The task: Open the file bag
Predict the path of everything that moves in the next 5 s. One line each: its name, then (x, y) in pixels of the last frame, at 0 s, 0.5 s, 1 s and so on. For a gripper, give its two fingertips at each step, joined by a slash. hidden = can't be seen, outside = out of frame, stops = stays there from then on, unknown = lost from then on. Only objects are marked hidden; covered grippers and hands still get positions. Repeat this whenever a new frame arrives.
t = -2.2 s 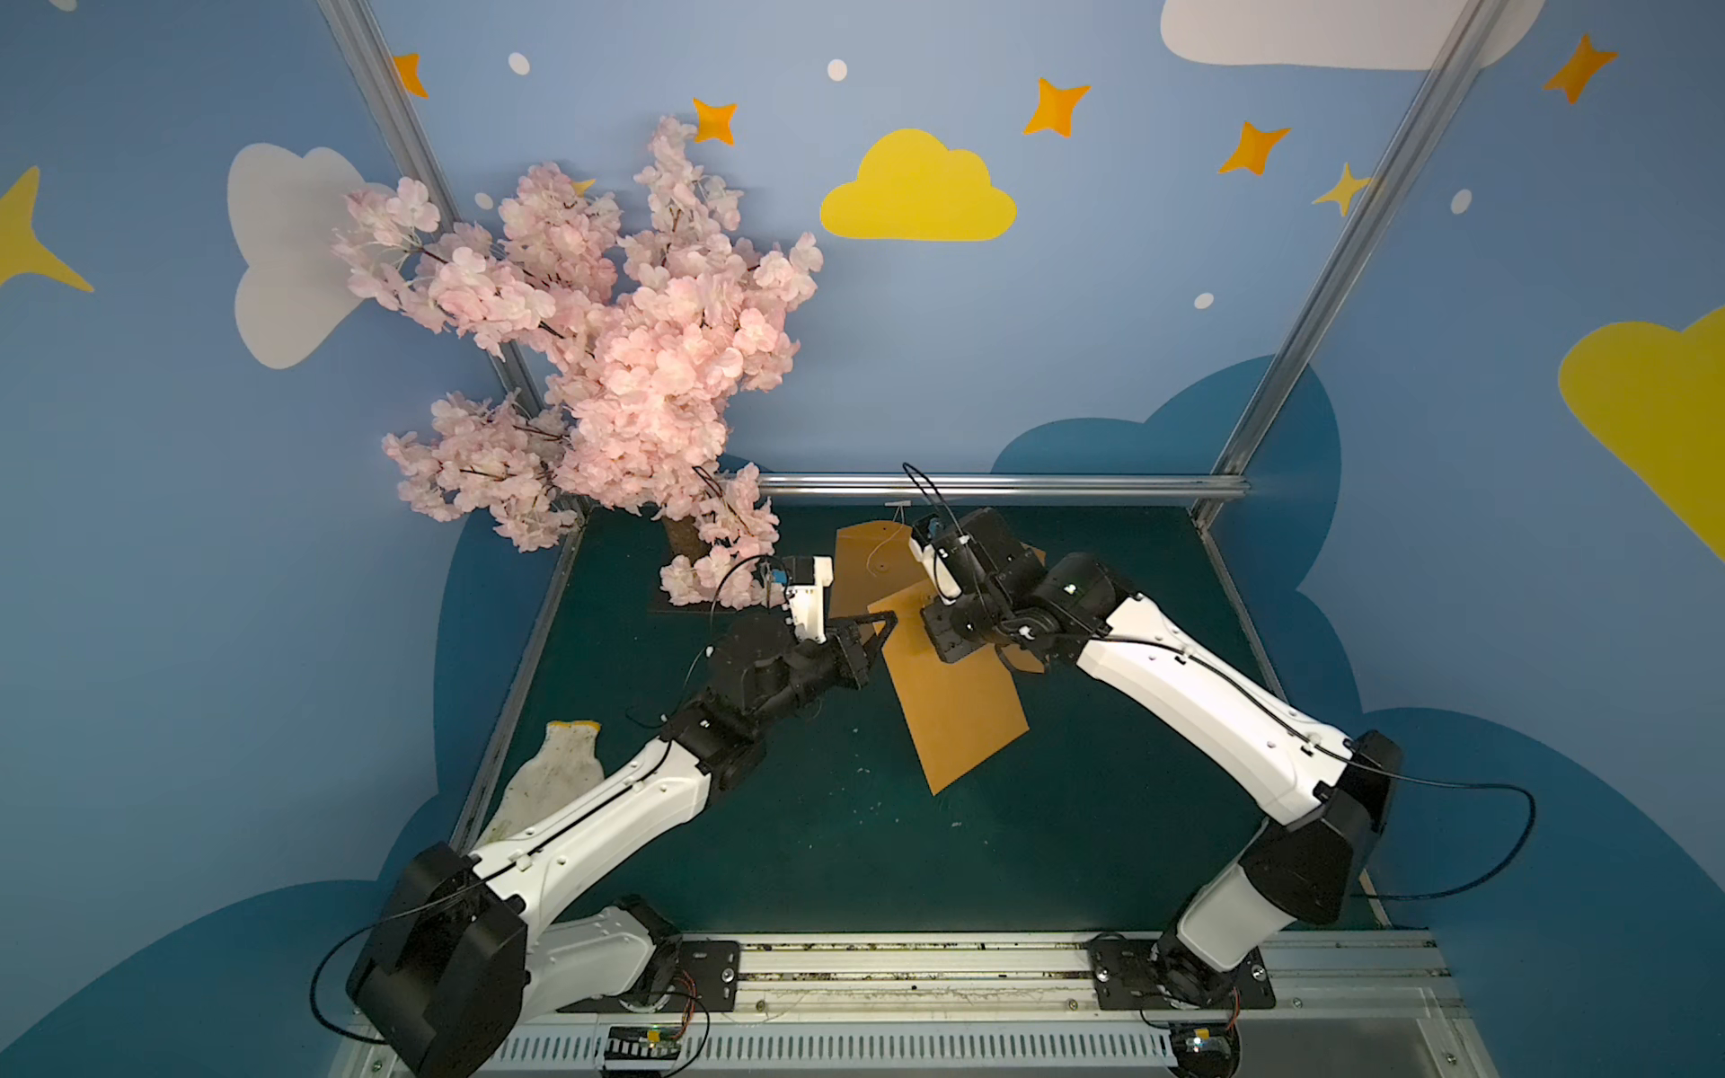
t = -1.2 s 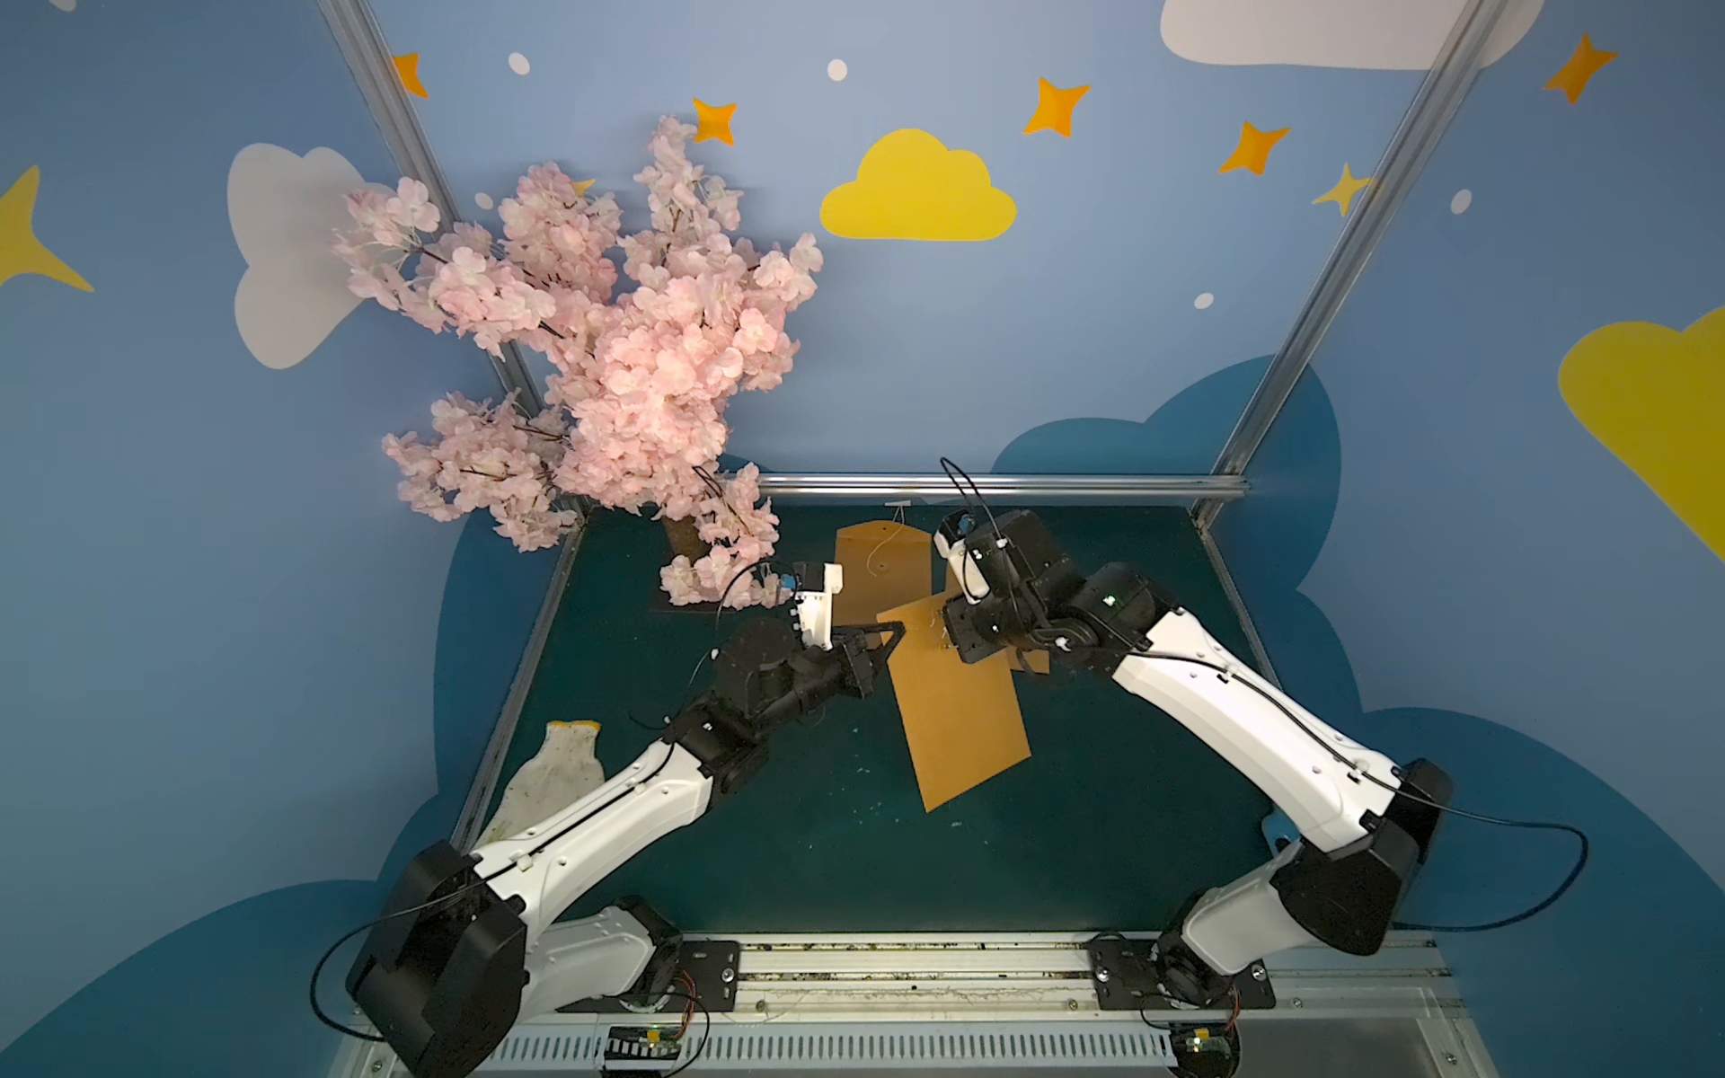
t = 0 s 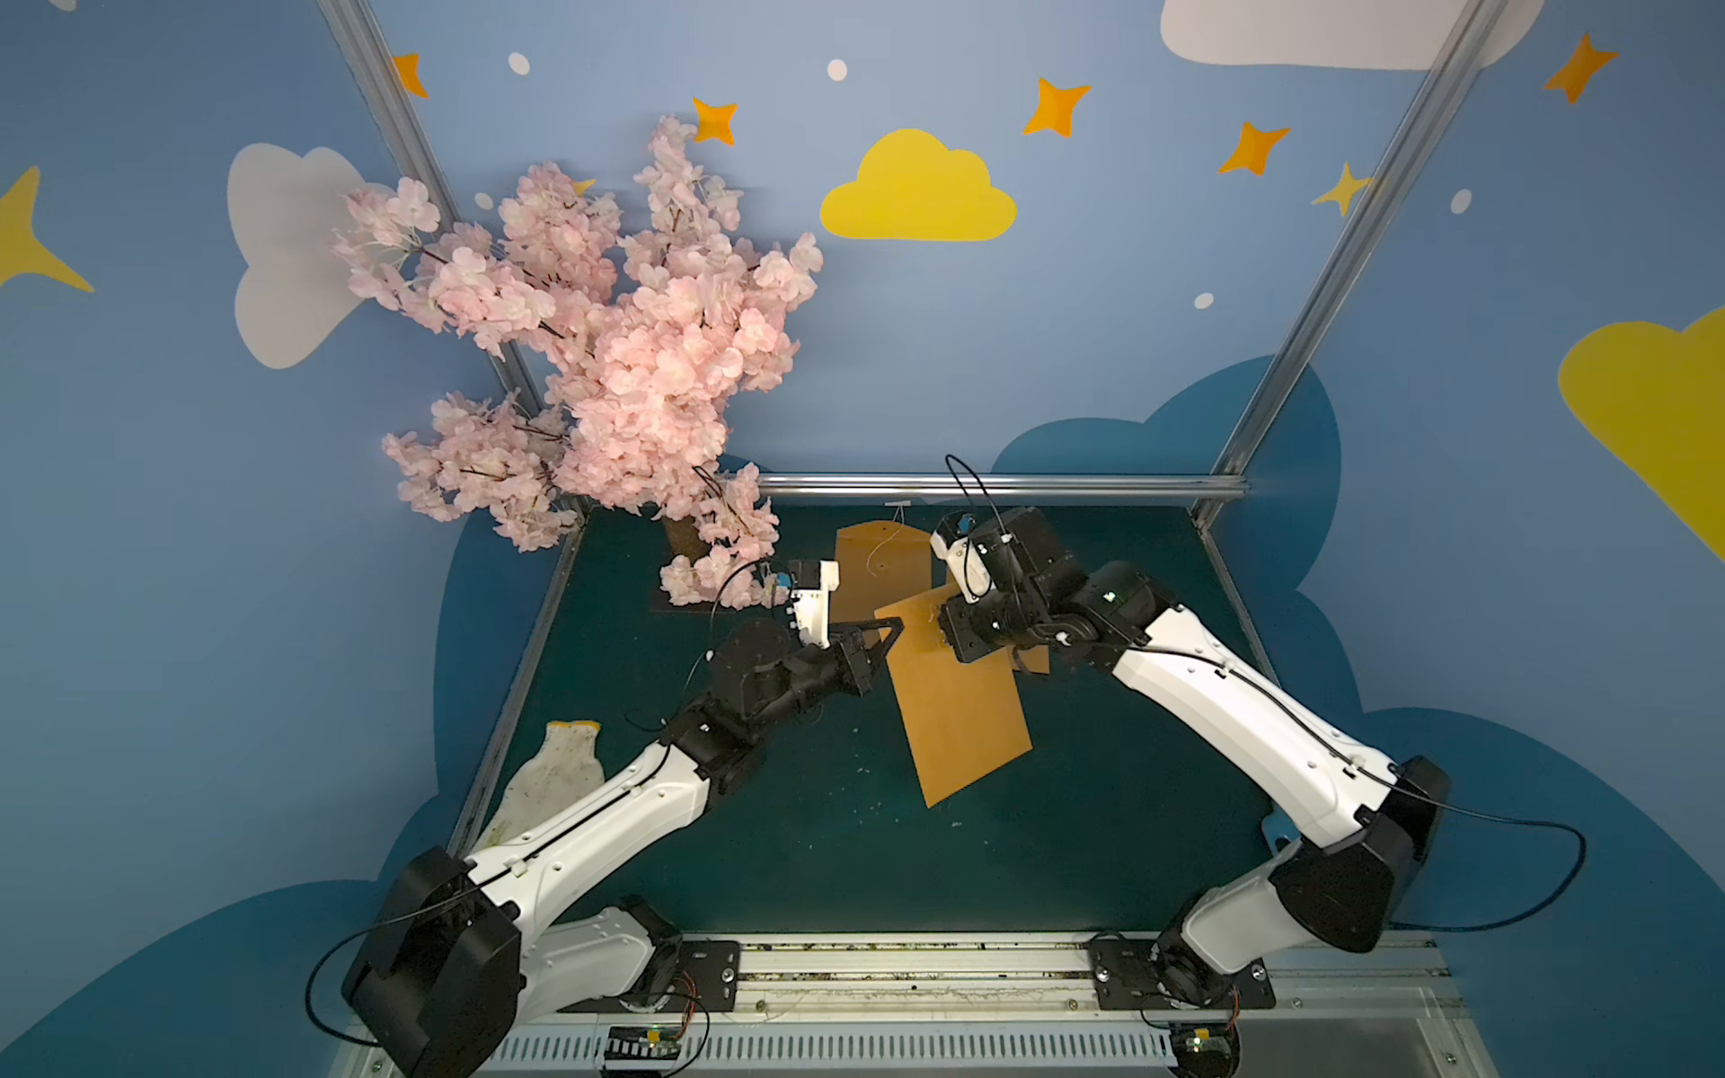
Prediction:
brown paper file bag: (954, 687) (954, 687) (951, 690) (944, 689) (937, 683) (939, 696) (908, 661) (900, 644) (927, 698) stops
left gripper: (903, 623)/(900, 628) (903, 623)/(900, 628) (900, 626)/(897, 631) (894, 625)/(891, 631) (888, 621)/(885, 626) (887, 630)/(884, 635) (851, 610)/(849, 616) (844, 590)/(841, 596) (873, 631)/(871, 636) stops
right gripper: (938, 617)/(941, 623) (944, 616)/(947, 621) (954, 613)/(957, 618) (947, 619)/(950, 623) (926, 631)/(929, 634) (954, 597)/(957, 599) (964, 628)/(967, 631) (923, 640)/(925, 642) (941, 577)/(943, 579) (962, 573)/(965, 576) (978, 572)/(980, 575)

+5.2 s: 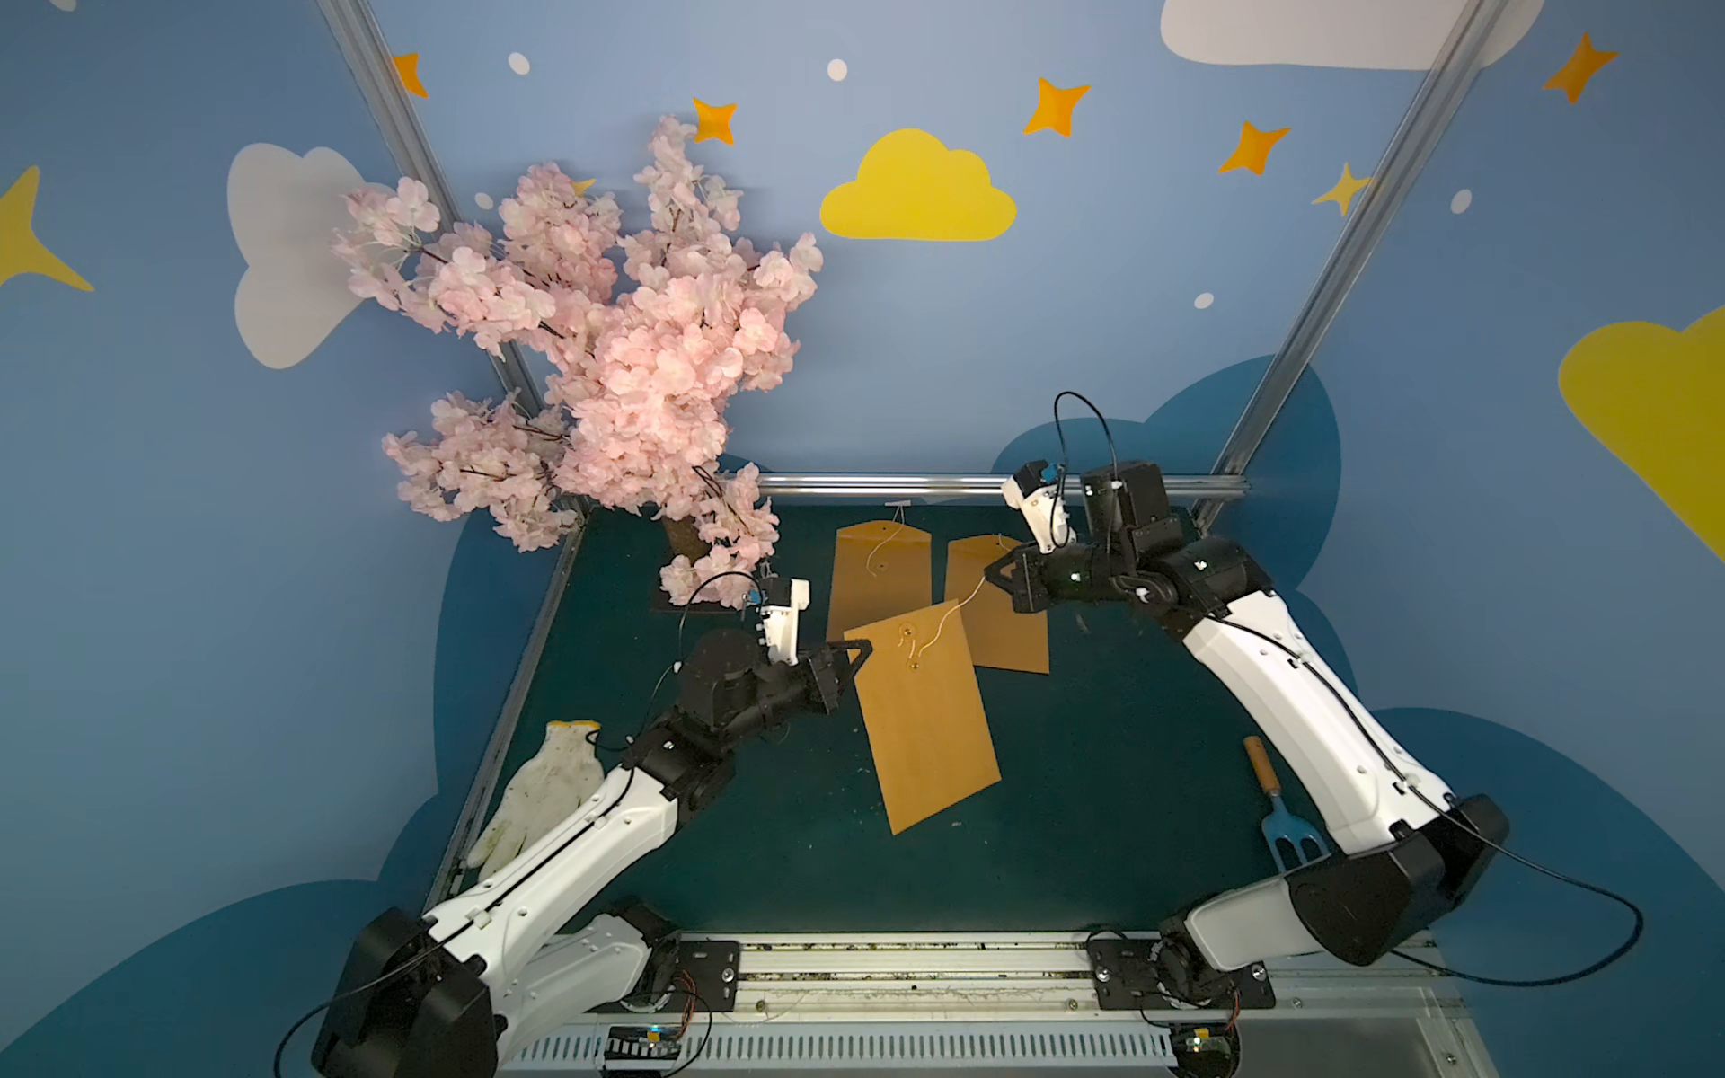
brown paper file bag: (922, 711) (881, 658) (860, 631) (857, 628) (920, 698) (929, 710) (908, 690) (905, 695) (903, 700) (892, 659) (886, 623)
left gripper: (871, 644)/(868, 649) (825, 606)/(822, 612) (797, 584)/(794, 589) (790, 577)/(787, 582) (866, 628)/(863, 634) (878, 639)/(875, 644) (851, 627)/(849, 633) (847, 629)/(845, 634) (845, 633)/(842, 638) (831, 599)/(828, 605) (826, 569)/(823, 575)
right gripper: (984, 571)/(987, 574) (978, 631)/(981, 633) (943, 646)/(946, 649) (924, 649)/(927, 652) (922, 580)/(925, 583) (967, 569)/(970, 572) (1011, 586)/(1013, 589) (1016, 582)/(1019, 585) (1025, 569)/(1027, 571) (998, 616)/(1000, 619) (956, 649)/(958, 652)

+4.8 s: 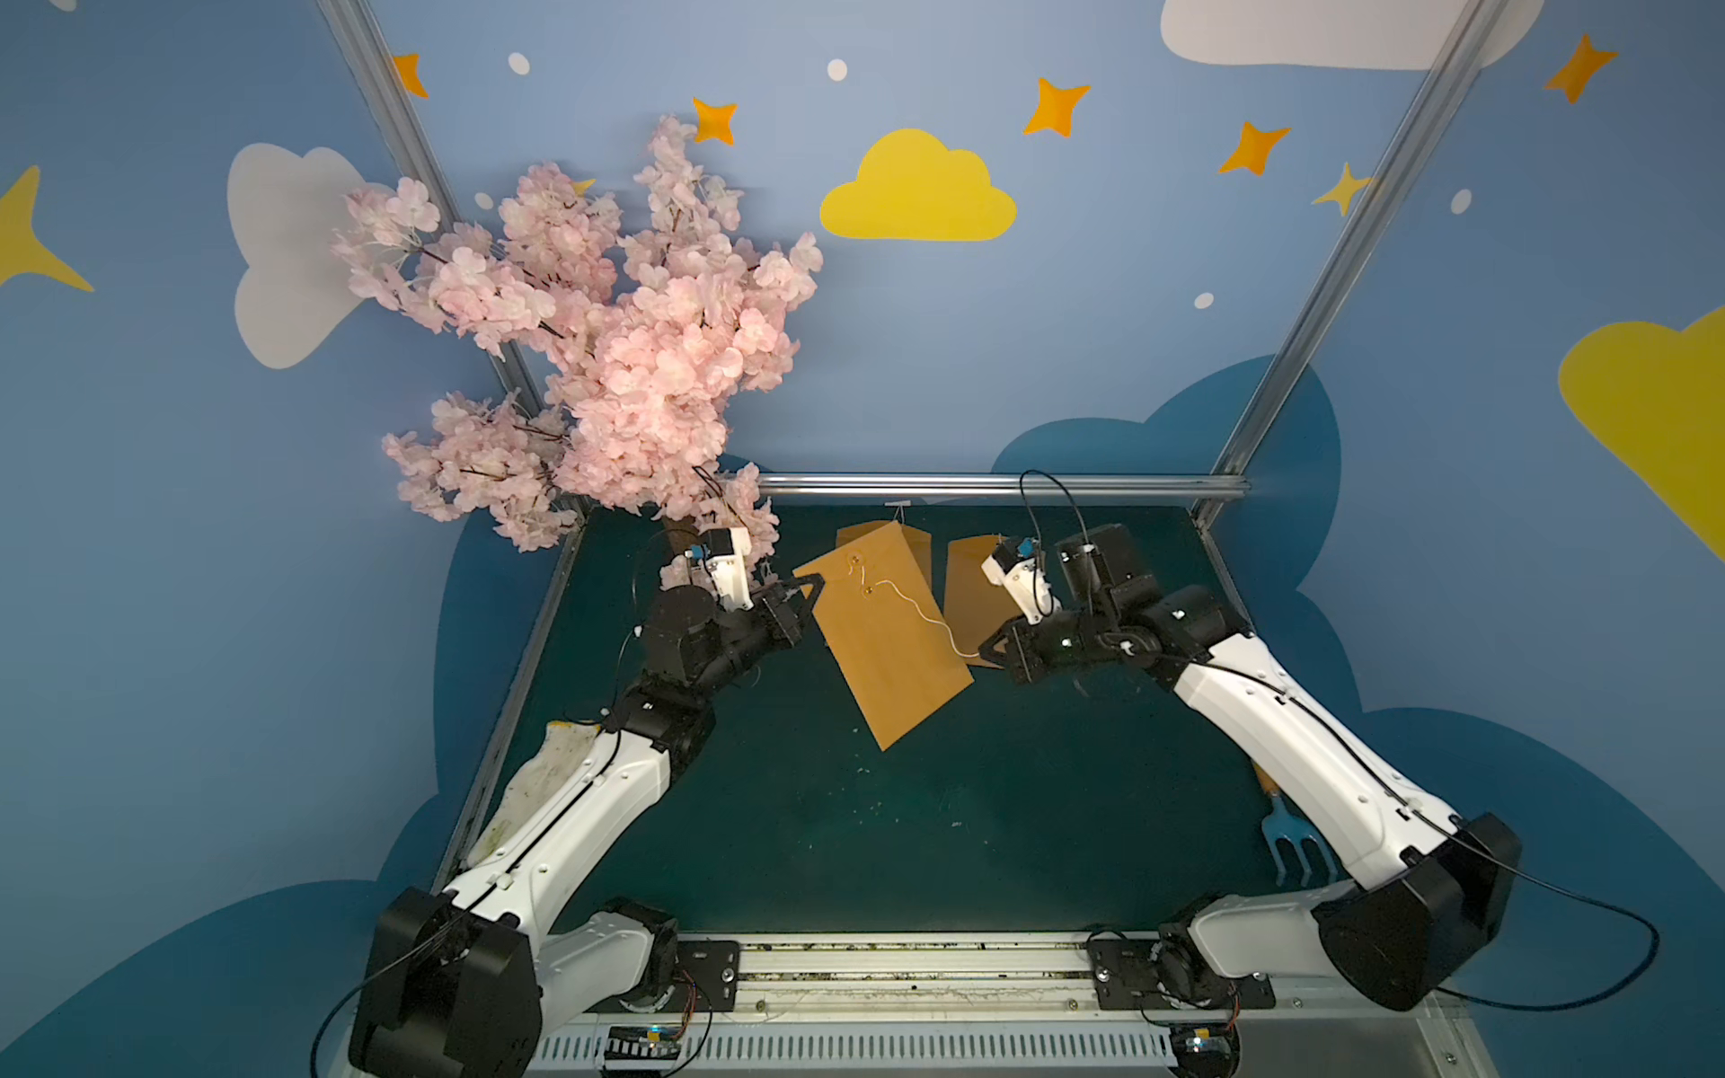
brown paper file bag: (884, 631) (876, 609) (863, 595) (892, 621) (931, 655) (964, 686) (951, 689) (916, 664) (931, 668) (938, 665) (944, 663)
left gripper: (822, 577)/(819, 582) (813, 557)/(810, 562) (795, 544)/(792, 549) (833, 561)/(830, 566) (882, 587)/(879, 592) (923, 611)/(920, 616) (907, 617)/(904, 622) (861, 599)/(858, 604) (869, 600)/(866, 606) stops
right gripper: (978, 649)/(981, 652) (950, 655)/(952, 658) (944, 661)/(947, 664) (917, 638)/(920, 641) (913, 597)/(915, 599) (920, 558)/(923, 561) (1000, 544)/(1003, 550) (1012, 577)/(1018, 586) (985, 583)/(991, 591) (977, 591)/(981, 598) (970, 598)/(973, 603)

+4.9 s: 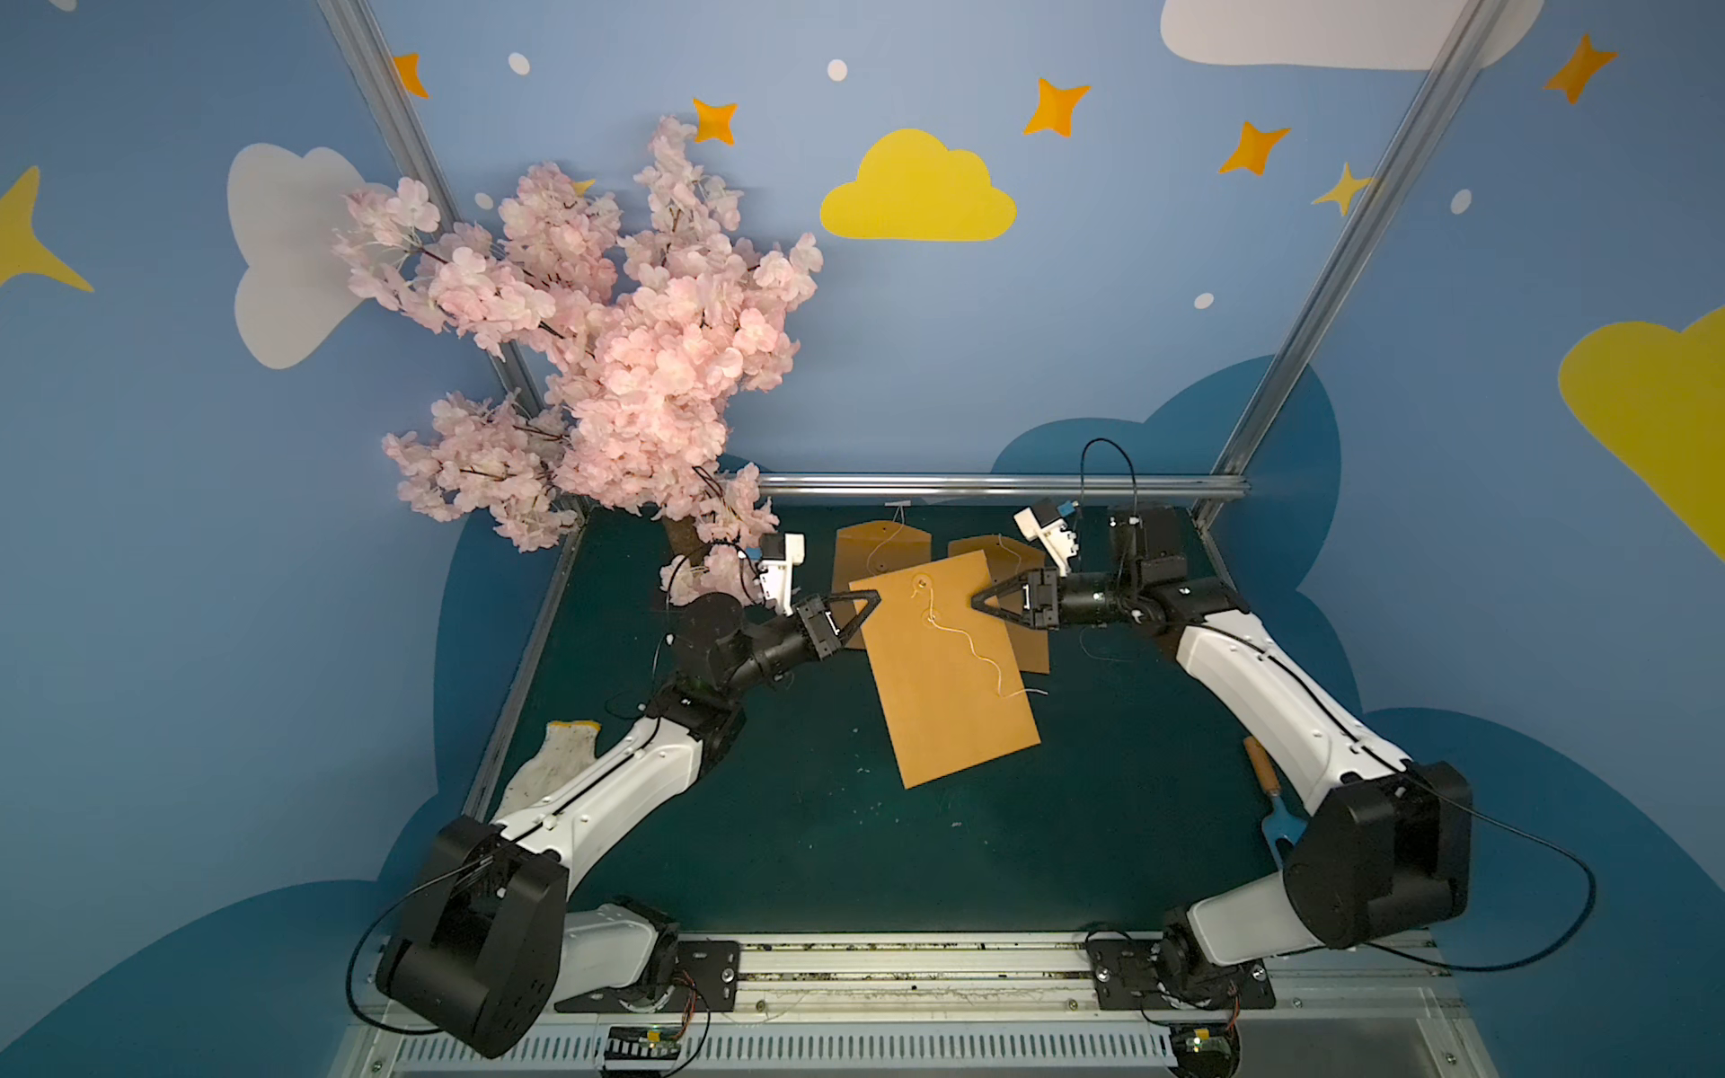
left gripper: (879, 593)/(876, 598) (887, 590)/(881, 601) (881, 601)/(876, 612) (878, 603)/(875, 610) (883, 601)/(880, 607) (882, 599)/(879, 604) (888, 598)/(885, 604) (894, 600)/(891, 608) (905, 613)/(900, 623) (903, 629)/(901, 637) (904, 631)/(901, 637)
right gripper: (970, 598)/(973, 604) (970, 596)/(973, 601) (970, 590)/(973, 596) (972, 585)/(974, 590) (975, 578)/(978, 583) (976, 564)/(978, 571) (978, 552)/(980, 560) (978, 550)/(983, 558) (980, 551)/(983, 559) (977, 556)/(980, 564) (972, 562)/(975, 570)

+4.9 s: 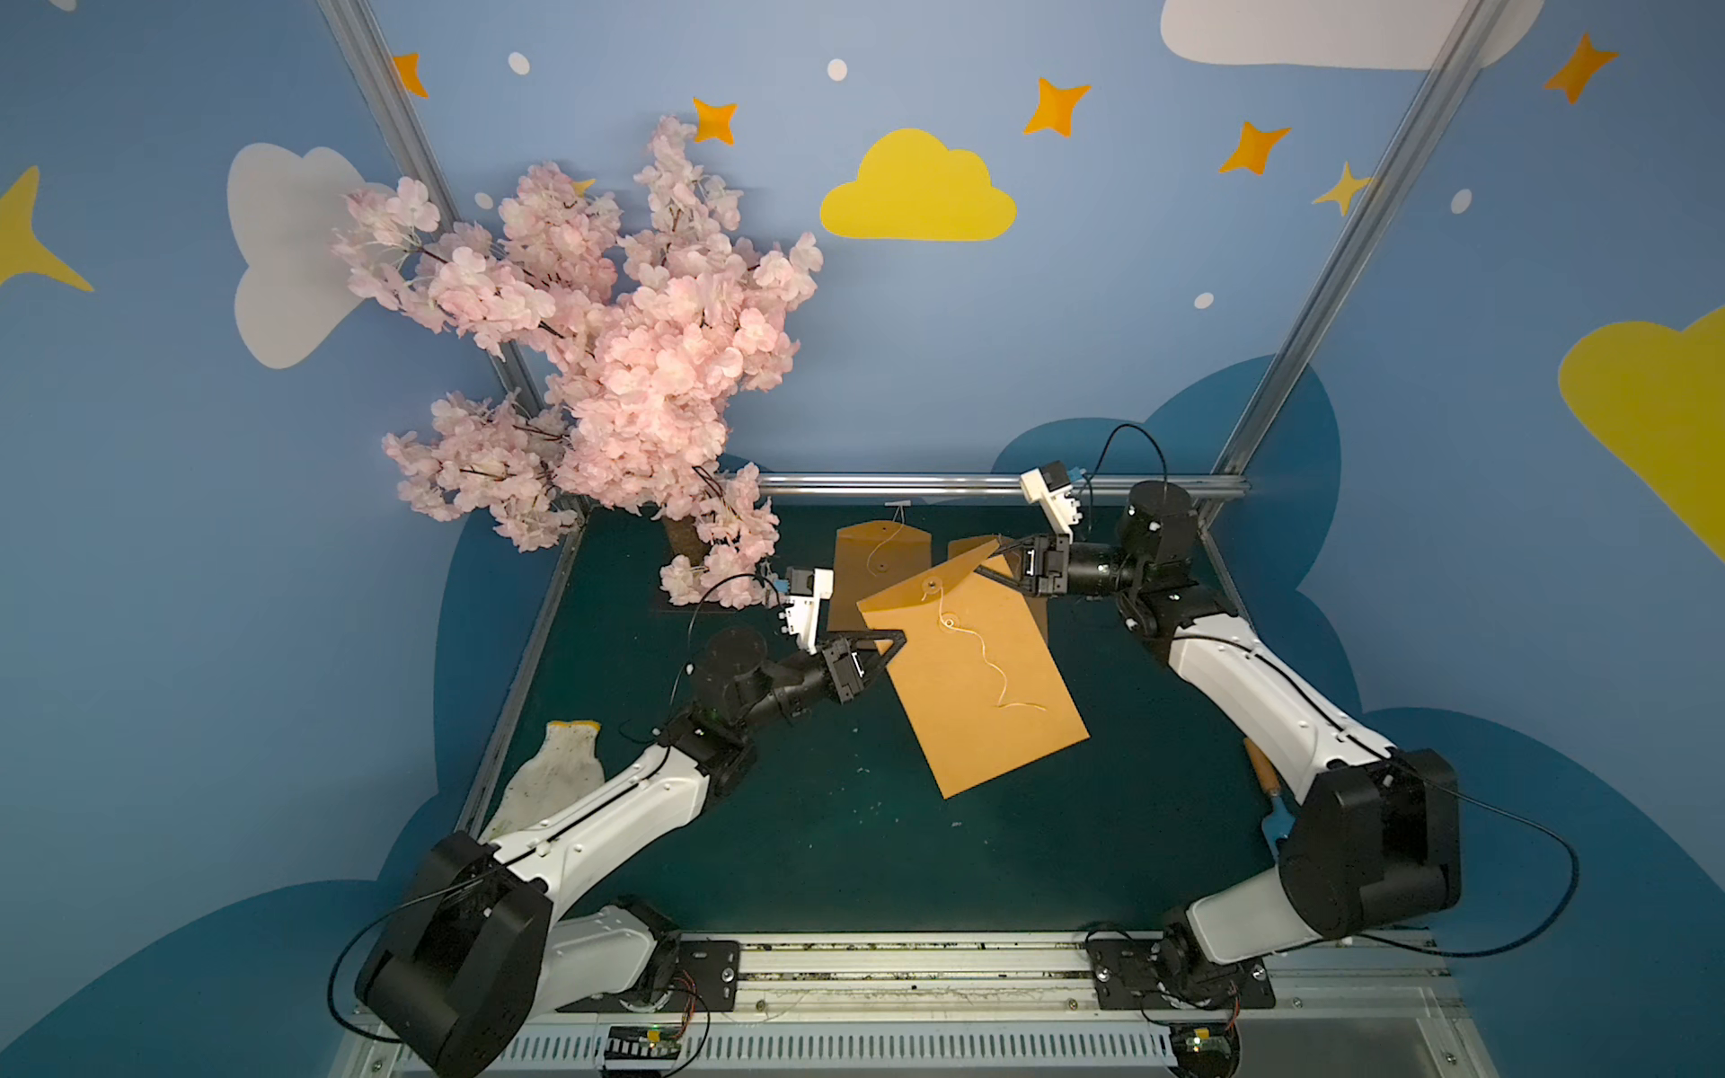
brown paper file bag: (973, 668) (965, 679) (965, 687) (962, 693) (959, 700) (952, 687) (957, 690) (961, 694) (953, 694) stops
left gripper: (906, 633)/(903, 639) (895, 617)/(892, 623) (892, 623)/(889, 628) (892, 622)/(889, 627) (887, 611)/(884, 617) (884, 607)/(881, 612) (887, 609)/(884, 615) (889, 615)/(886, 621) (886, 617)/(883, 623) (878, 613)/(876, 618) (870, 607)/(867, 612)
right gripper: (973, 561)/(976, 569) (965, 571)/(968, 577) (962, 579)/(965, 585) (959, 582)/(962, 588) (954, 588)/(957, 593) (952, 595)/(954, 601) (951, 590)/(954, 596) (949, 592)/(952, 598) (947, 598)/(950, 604) (948, 608)/(951, 614) (952, 619)/(955, 625)

